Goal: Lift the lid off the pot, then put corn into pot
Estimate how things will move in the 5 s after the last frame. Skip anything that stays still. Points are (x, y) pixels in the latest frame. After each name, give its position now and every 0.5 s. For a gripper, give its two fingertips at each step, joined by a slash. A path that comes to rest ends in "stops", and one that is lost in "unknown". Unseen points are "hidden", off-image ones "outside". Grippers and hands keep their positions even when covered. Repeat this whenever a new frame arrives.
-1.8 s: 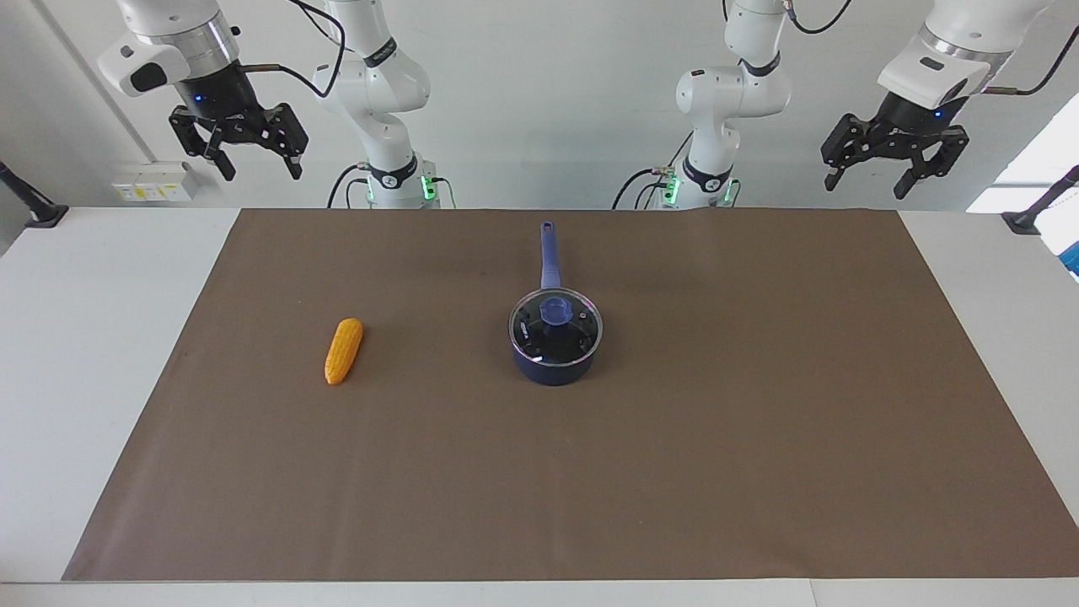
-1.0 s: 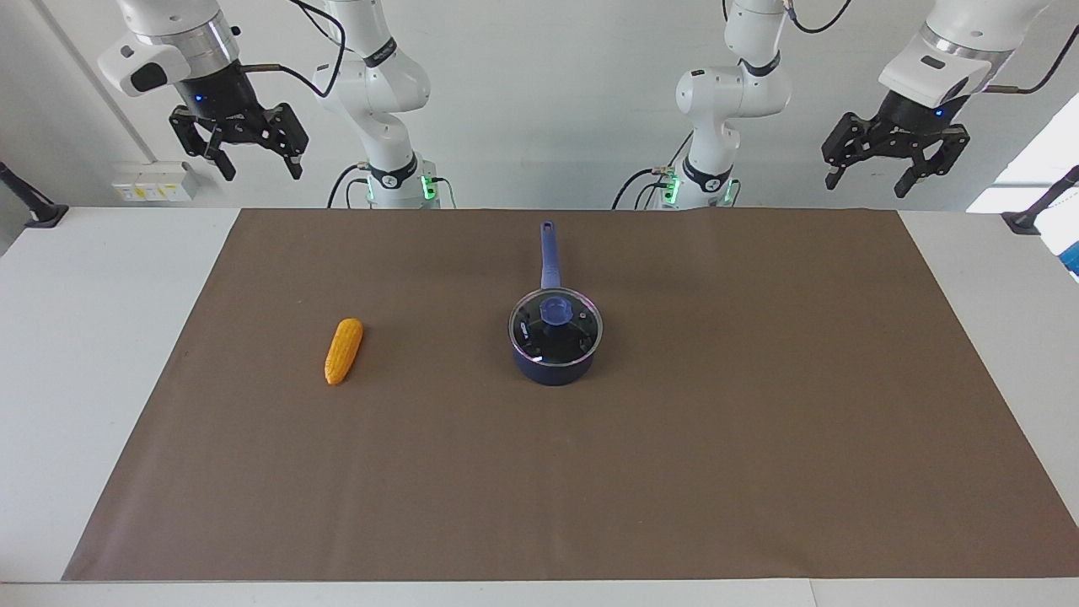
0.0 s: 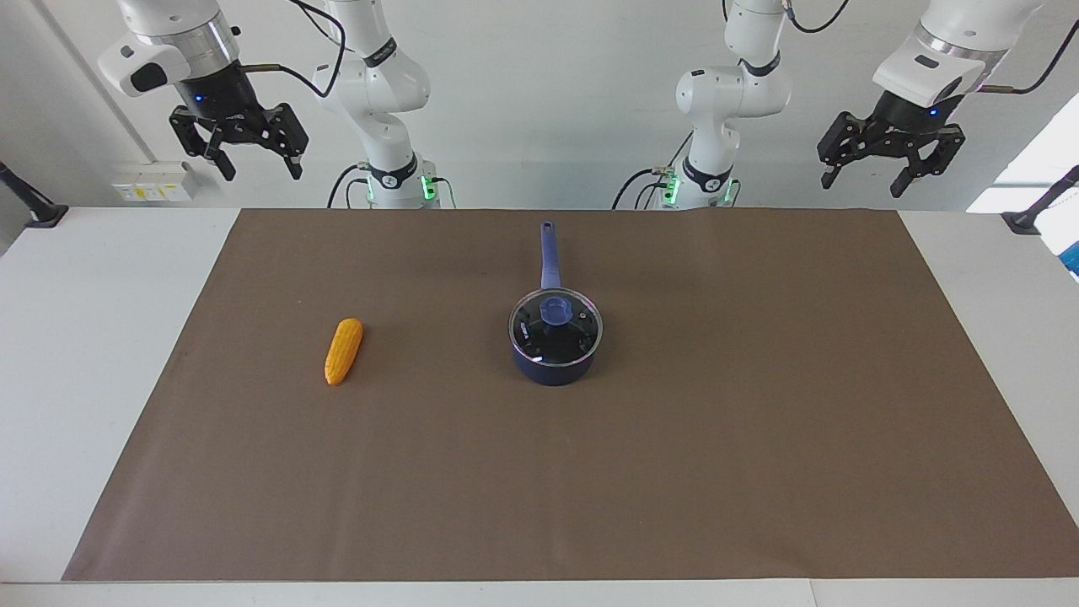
robot's left gripper: (831, 184)/(896, 191) (830, 188)/(897, 196) (789, 200)/(856, 209) (703, 230)/(766, 239) (620, 252)/(678, 259) (562, 285)/(615, 287) (536, 311)/(586, 312) (533, 317)/(581, 316) (531, 319)/(579, 317) (537, 322)/(573, 321) (541, 323)/(571, 322)
robot's right gripper: (233, 176)/(295, 176) (233, 176)/(295, 176) (233, 176)/(295, 176) (233, 176)/(295, 176) (233, 176)/(295, 176) (233, 176)/(295, 176) (231, 176)/(294, 176) (217, 180)/(280, 182) (253, 273)/(313, 275) (293, 361)/(345, 364) (313, 349)/(360, 352)

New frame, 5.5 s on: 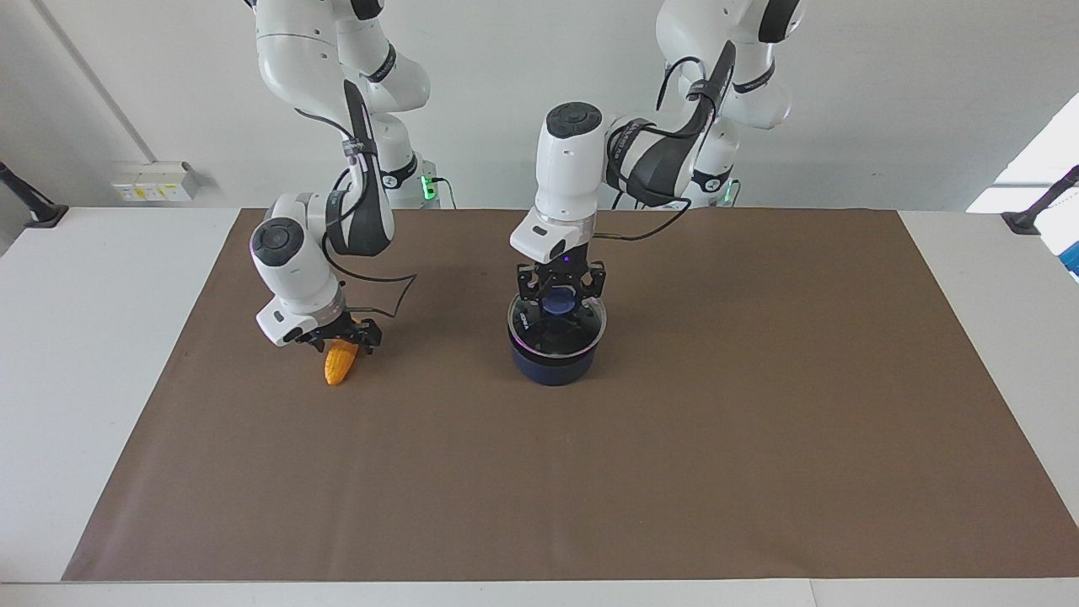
glass lid with blue knob: (556, 319) (566, 314) (633, 317) (724, 341) (759, 344) (781, 349) (792, 359) (803, 366) stops
yellow corn cob: (344, 351) (344, 351) (342, 353) (339, 355) (337, 335) (381, 313) (485, 311) (537, 323) (545, 322) (548, 326) (553, 332)
robot's left gripper: (543, 314)/(574, 313) (553, 307)/(584, 305) (618, 307)/(652, 306) (710, 331)/(745, 332) (771, 341)/(805, 344) (761, 344)/(793, 349) (784, 354)/(815, 361) (798, 363)/(828, 370) (793, 364)/(833, 374) (809, 351)/(863, 362) (834, 278)/(895, 285)
robot's right gripper: (323, 349)/(368, 351) (324, 353)/(366, 355) (329, 354)/(361, 355) (331, 357)/(351, 357) (310, 335)/(331, 337) (371, 304)/(393, 309) (494, 310)/(513, 316) (535, 321)/(553, 328) (538, 322)/(558, 322) (540, 325)/(559, 324) (543, 332)/(563, 330)

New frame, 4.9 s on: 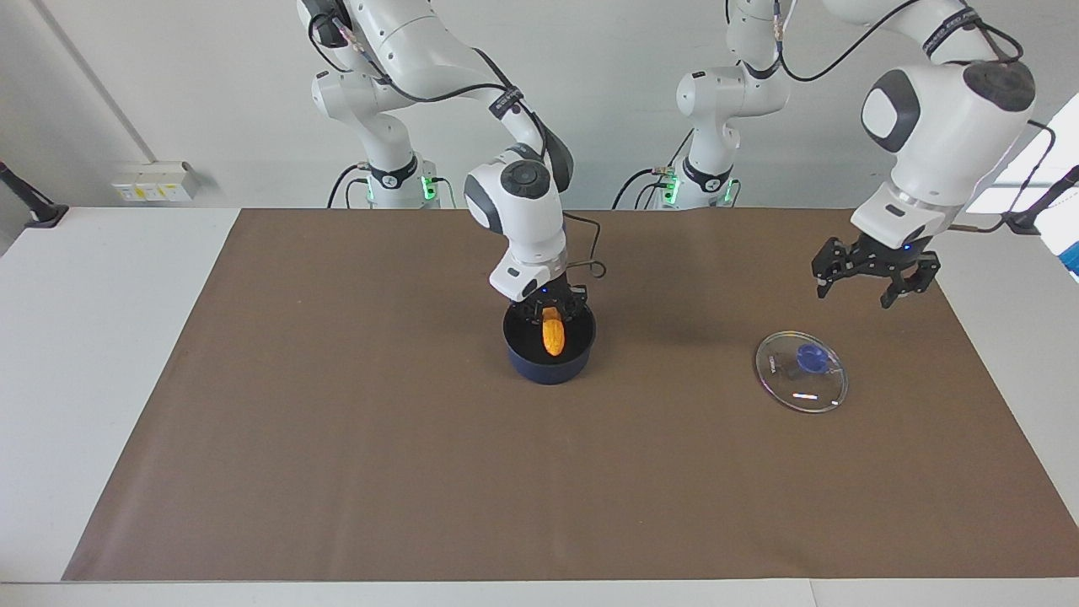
robot's left gripper: (827, 294)/(886, 302) (848, 227)/(912, 234) (849, 210)/(914, 214) (853, 210)/(917, 214) (849, 208)/(914, 212) (852, 207)/(916, 211) (850, 202)/(914, 205) (846, 196)/(909, 199) (845, 187)/(908, 190) stops
robot's right gripper: (544, 331)/(563, 329) (542, 340)/(561, 338) (532, 342)/(577, 336) (484, 313)/(535, 311) (381, 275)/(436, 280) (319, 221)/(378, 229) (238, 201)/(300, 207) (229, 201)/(291, 207) (245, 193)/(305, 194) (243, 191)/(304, 190) (225, 182)/(289, 182)

